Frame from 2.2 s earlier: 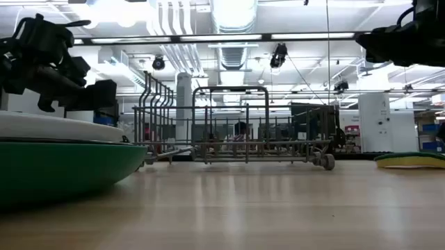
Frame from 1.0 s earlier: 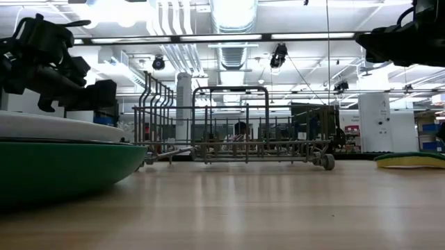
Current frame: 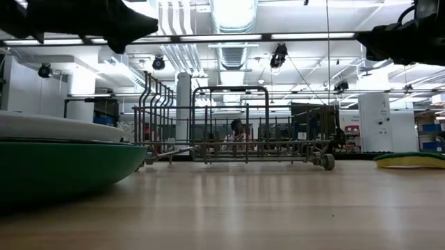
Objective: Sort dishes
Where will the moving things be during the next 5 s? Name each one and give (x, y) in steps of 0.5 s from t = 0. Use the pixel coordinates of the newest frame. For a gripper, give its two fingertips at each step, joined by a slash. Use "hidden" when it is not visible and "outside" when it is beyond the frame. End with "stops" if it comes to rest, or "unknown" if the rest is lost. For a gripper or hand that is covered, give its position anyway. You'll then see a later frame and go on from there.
robot's left gripper: (160, 30)/(159, 25) (155, 38)/(152, 33) (109, 46)/(107, 31) (28, 63)/(25, 50) outside outside outside outside outside outside outside
robot's right gripper: (357, 36)/(357, 36) (367, 4)/(367, 4) outside (362, 20)/(362, 20) (361, 8)/(361, 8) (353, 23)/(353, 23) stops

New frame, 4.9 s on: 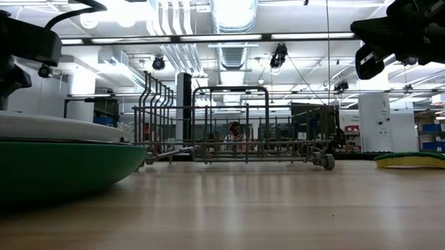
white plate: (38, 132) (18, 133) (23, 131) (30, 131) (36, 132) stops
robot's left gripper: outside outside (1, 117)/(0, 117) (11, 116)/(9, 116) (20, 123)/(19, 123) (6, 130)/outside (6, 133)/outside stops

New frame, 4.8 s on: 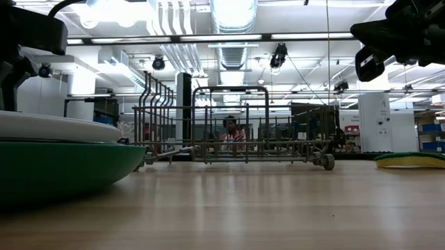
light blue plate: hidden hidden hidden (38, 112) (41, 103) (44, 93) (48, 85) (56, 109) hidden hidden hidden
robot's left gripper: (6, 135)/outside (3, 135)/(2, 135) (4, 130)/(4, 130) (25, 98)/(25, 98) (35, 77)/(35, 77) (42, 51)/(42, 51) (46, 40)/(46, 40) (55, 13)/(55, 13) (39, 41)/(39, 41) (32, 63)/(32, 63) (65, 98)/(65, 98)

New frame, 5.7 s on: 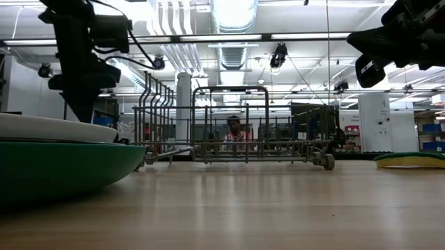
robot's left gripper: (86, 124)/(88, 125) (85, 135)/(90, 138) (81, 147)/(84, 150) (84, 149)/(86, 152) (82, 154)/(85, 156) (80, 159)/(83, 161) (84, 155)/(86, 157) (84, 156)/(87, 157) (77, 165)/(79, 167) (78, 165)/(78, 165) (78, 136)/(78, 136)
robot's right gripper: (347, 38)/(347, 38) (346, 28)/(346, 28) stops

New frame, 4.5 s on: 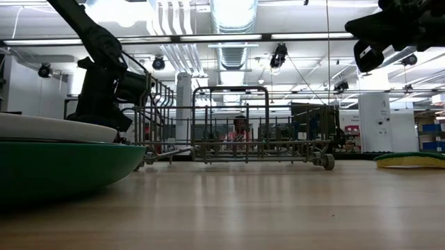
light blue plate: hidden hidden hidden (118, 85) (149, 59) (186, 54) (218, 64) (245, 71) (257, 87) (261, 102) (262, 108)
robot's left gripper: (78, 165)/(78, 165) (78, 136)/(78, 136) (90, 96)/(90, 96) (109, 64)/(109, 64) (124, 36)/(124, 36) (177, 26)/(177, 26) (206, 40)/(206, 40) (230, 50)/(230, 50) (243, 66)/(243, 66) (250, 79)/(250, 79) (250, 85)/(250, 85)

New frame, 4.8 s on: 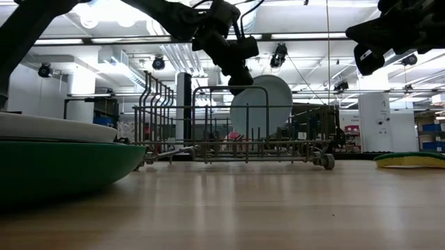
light blue plate: (261, 107) (264, 110) (264, 110) (251, 125) stops
robot's left gripper: (250, 83)/(250, 83) (248, 88)/(248, 88) (245, 91)/(247, 93) (237, 96)/(239, 100) (238, 91)/(241, 97) (229, 72)/(229, 77) (186, 25)/(181, 21) (115, 9)/(104, 1) (36, 61)/(23, 55) (4, 93)/outside outside
robot's right gripper: (346, 32)/(346, 32) (346, 33)/(346, 33) (346, 33)/(346, 33) (346, 33)/(346, 33) (346, 32)/(346, 32) (346, 31)/(346, 31) (342, 20)/(342, 20) (342, 18)/(342, 18) outside outside outside

